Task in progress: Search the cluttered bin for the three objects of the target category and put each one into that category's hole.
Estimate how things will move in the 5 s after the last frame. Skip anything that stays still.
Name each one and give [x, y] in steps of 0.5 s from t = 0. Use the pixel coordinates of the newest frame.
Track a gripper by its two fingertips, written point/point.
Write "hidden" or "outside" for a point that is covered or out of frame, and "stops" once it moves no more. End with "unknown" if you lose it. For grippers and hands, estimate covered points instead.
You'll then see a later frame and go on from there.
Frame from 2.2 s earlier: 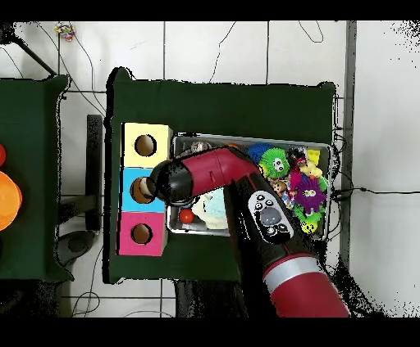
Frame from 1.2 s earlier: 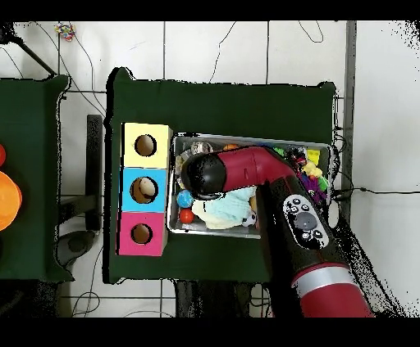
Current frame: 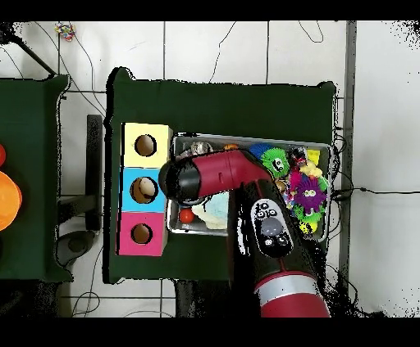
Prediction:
gripper: [193, 179]/[207, 178] [199, 173]/[212, 173] [192, 164]/[205, 163] [194, 160]/[207, 160] [200, 166]/[213, 166] [201, 168]/[213, 168] [195, 169]/[207, 168] [199, 166]/[211, 166] [199, 166]/[211, 166] [197, 167]/[209, 166] [194, 165]/[207, 164]

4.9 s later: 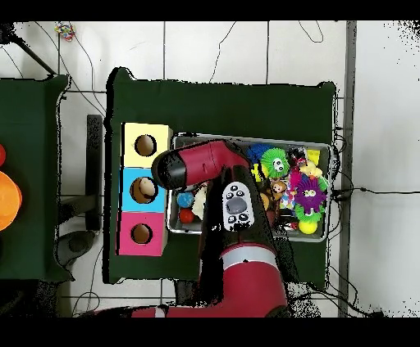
gripper: [194, 166]/[206, 164] [197, 163]/[209, 162] [202, 168]/[214, 167] [201, 169]/[212, 167] [200, 169]/[212, 167] [200, 170]/[211, 167] [201, 171]/[212, 169] [208, 177]/[208, 177] [207, 178]/[207, 178] [206, 180]/[206, 180] [208, 187]/[208, 187]

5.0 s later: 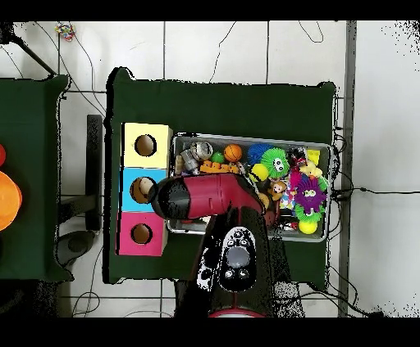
gripper: [208, 187]/[208, 187] [214, 189]/[214, 189] [202, 190]/[202, 190] [176, 179]/[176, 179] [169, 168]/[169, 168] [169, 160]/[169, 160] [166, 153]/[166, 153] [155, 140]/[155, 140] [158, 131]/[158, 131] [173, 124]/[173, 124] [174, 122]/[174, 122]

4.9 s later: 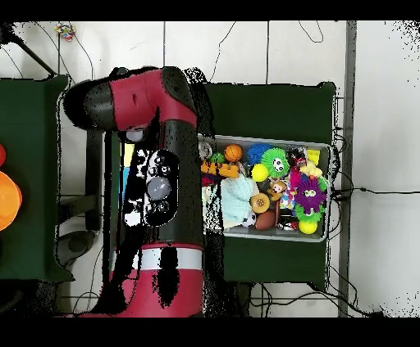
polka-dot cloth toy: hidden [158, 155] hidden [154, 155] [153, 145] [145, 152] [151, 151] [149, 153] [147, 156] [146, 159] [145, 161]
gripper: [174, 122]/[174, 122] [154, 122]/[154, 122] [152, 117]/[152, 117] [187, 135]/[187, 135] [185, 140]/[185, 140] [155, 153]/[155, 153] [166, 145]/[166, 145] [175, 148]/[175, 148] [167, 153]/[167, 153] stops

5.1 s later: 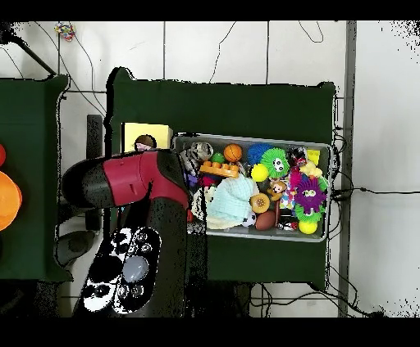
polka-dot cloth toy: [145, 162] hidden hidden [149, 178] [148, 175] hidden hidden hidden [143, 175] hidden hidden
gripper: [167, 157]/[167, 157] [169, 161]/[169, 161] [168, 167]/[168, 167] [166, 166]/[166, 166] [162, 160]/[162, 160] [160, 159]/[160, 159] [161, 148]/[161, 148] [149, 142]/[149, 142] [145, 141]/[145, 141] [156, 139]/[156, 139] [156, 141]/[156, 141]

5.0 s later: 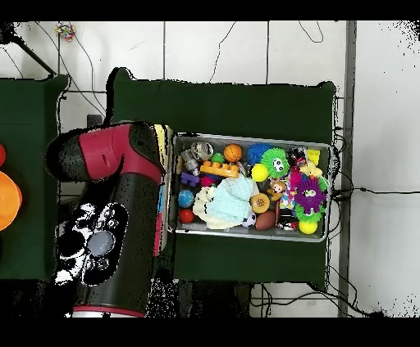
gripper: [156, 141]/[156, 141] [150, 146]/[150, 146] [154, 147]/[154, 147] [159, 147]/[159, 147] [155, 150]/[155, 150] [143, 149]/[143, 149] [148, 146]/[148, 146] [162, 143]/[162, 143] [156, 141]/[156, 141] [144, 147]/[144, 147] [146, 145]/[146, 145]

